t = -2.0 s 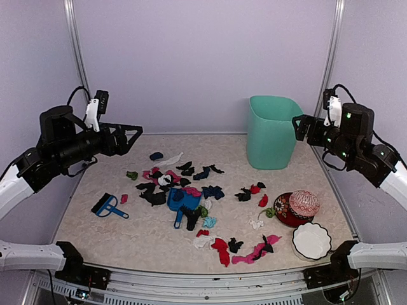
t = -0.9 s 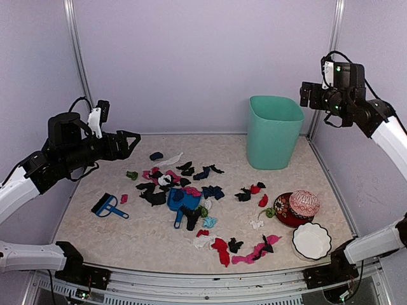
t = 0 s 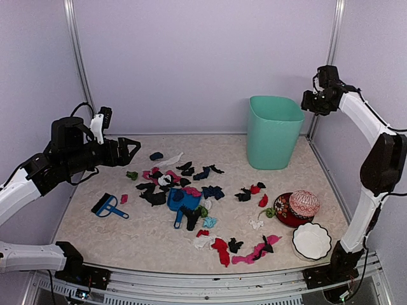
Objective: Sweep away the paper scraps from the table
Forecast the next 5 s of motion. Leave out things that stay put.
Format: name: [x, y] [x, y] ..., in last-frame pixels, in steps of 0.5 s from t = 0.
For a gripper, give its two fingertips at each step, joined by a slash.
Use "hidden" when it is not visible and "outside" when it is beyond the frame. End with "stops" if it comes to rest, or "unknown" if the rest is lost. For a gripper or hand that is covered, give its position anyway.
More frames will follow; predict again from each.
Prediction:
mint green waste bin: [273, 132] [273, 132] [273, 132] [272, 132] [270, 130] [263, 124] [246, 124] [234, 125] [229, 128] [225, 128] [223, 128]
robot's left gripper: [118, 144]/[139, 144] [119, 144]/[139, 145] [118, 144]/[139, 145] [118, 144]/[139, 145] [118, 144]/[139, 145] [118, 144]/[139, 145] [142, 134]/[162, 135] [169, 123]/[192, 119] [184, 126]/[205, 118] [187, 133]/[201, 127] [191, 132]/[191, 132]
robot's right gripper: [302, 104]/[314, 108] [297, 113]/[304, 115] [300, 112]/[301, 112] [300, 112]/[300, 112] [295, 111]/[295, 111] [291, 102]/[291, 102] [275, 99]/[275, 99] [265, 98]/[265, 98] [256, 104]/[256, 104] stops

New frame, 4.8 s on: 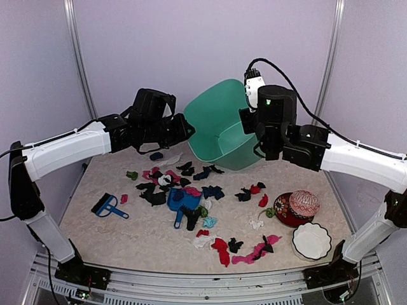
mint green waste bin: [224, 125] [221, 134] [206, 133] [176, 120] [145, 116] [113, 127] [105, 138] [110, 142] [117, 143] [115, 144] [114, 142]
green paper scrap: [132, 175] [132, 175] [132, 175] [132, 175] [132, 175] [132, 175] [133, 176] [136, 177] [141, 179] stops
robot's left gripper: [191, 132]/[194, 131] [188, 132]/[188, 132] [174, 129]/[174, 129] [144, 111]/[144, 111] [108, 116]/[108, 116] [81, 128]/[81, 128] [73, 139]/[73, 139] [78, 140]/[78, 140] [87, 141]/[87, 141] [80, 137]/[80, 137] [83, 138]/[83, 138]
robot's right gripper: [255, 102]/[255, 102] [249, 105]/[254, 104] [245, 87]/[270, 86] [256, 93]/[283, 93] [237, 119]/[264, 115] [234, 126]/[260, 121] [236, 138]/[260, 133] [238, 142]/[262, 136] stops

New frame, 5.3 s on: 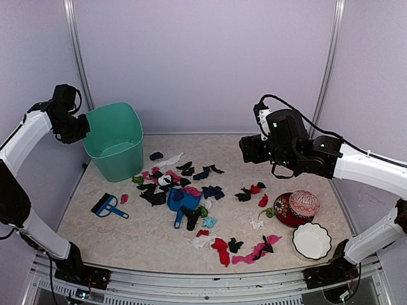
blue hand brush: [108, 206] [108, 206] [108, 206] [108, 206] [108, 206] [108, 206] [108, 206] [108, 206] [106, 205] [115, 208] [128, 212]
robot's left gripper: [83, 136]/[85, 135] [75, 131]/[89, 124] [61, 122]/[83, 110] [64, 146]/[86, 134] [74, 186]/[91, 169] [99, 205]/[116, 188] [101, 206]/[120, 192] [101, 213]/[119, 198] [103, 209]/[120, 196] [108, 208]/[126, 197] [125, 214]/[146, 205]
robot's right gripper: [240, 143]/[265, 138] [241, 143]/[266, 138] [233, 149]/[256, 143] [197, 187]/[211, 173] [175, 210]/[185, 195] [180, 217]/[190, 202] [183, 217]/[194, 202] stops

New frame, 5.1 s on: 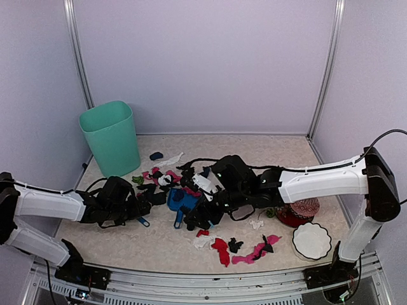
blue hand brush: [130, 212] [139, 216] [146, 220] [146, 220] [146, 220] [146, 220] [147, 220] [146, 221] [145, 223] [145, 224] [149, 227]
robot's left gripper: [129, 216]/[150, 207] [148, 224]/[169, 215] [132, 217]/[154, 206] [103, 173]/[125, 160] [90, 152]/[114, 145] [89, 155]/[114, 150] [88, 153]/[113, 149] [88, 157]/[113, 152] [88, 161]/[113, 157] [85, 162]/[109, 157] [89, 163]/[111, 156]
robot's right gripper: [185, 222]/[196, 207] [192, 235]/[203, 221] [181, 235]/[190, 222] [154, 234]/[163, 222] [151, 238]/[157, 225] [156, 239]/[161, 226] [158, 234]/[164, 221] [157, 233]/[163, 221] [157, 230]/[159, 227] [158, 230]/[159, 228] [159, 220]/[160, 218]

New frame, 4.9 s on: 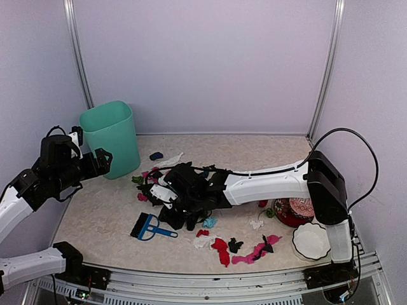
blue hand brush: [149, 227] [149, 227] [149, 227] [149, 228] [147, 231] [147, 231] [148, 231] [149, 229] [148, 217] [155, 211] [161, 215]
robot's left gripper: [88, 163]/[110, 156] [88, 164]/[111, 157] [89, 165]/[112, 159] [89, 165]/[112, 159] [89, 165]/[112, 159] [89, 165]/[111, 159] [89, 165]/[111, 159] [90, 166]/[112, 159] [113, 191]/[129, 181] [147, 216]/[156, 207] [159, 217]/[165, 209]
robot's right gripper: [160, 220]/[160, 220] [156, 233]/[164, 219] [159, 241]/[166, 226] [158, 242]/[163, 228] [158, 240]/[161, 233] [159, 238]/[160, 235] [159, 238]/[161, 235] [162, 235]/[163, 232] [164, 225]/[166, 222] [171, 221]/[173, 217] [179, 224]/[180, 220]

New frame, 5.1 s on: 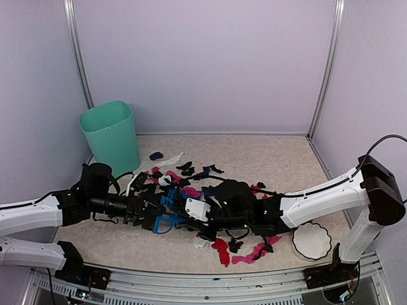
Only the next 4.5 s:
blue hand brush: [162, 215] [161, 214] [160, 211] [163, 201] [169, 191] [179, 187] [182, 184] stops
robot's left gripper: [160, 217]/[165, 210] [164, 216]/[165, 214] [162, 213]/[163, 213] [159, 204]/[160, 204] [169, 192]/[169, 192] [180, 187]/[180, 187] [183, 183]/[182, 184] stops
robot's right gripper: [180, 224]/[181, 220] [179, 223]/[180, 219] [178, 226]/[181, 213] [194, 212]/[204, 193] [206, 194]/[215, 181] [209, 185]/[209, 177] [206, 188]/[205, 185] [203, 186]/[202, 184] [201, 184]/[200, 183] [201, 181]/[200, 180]

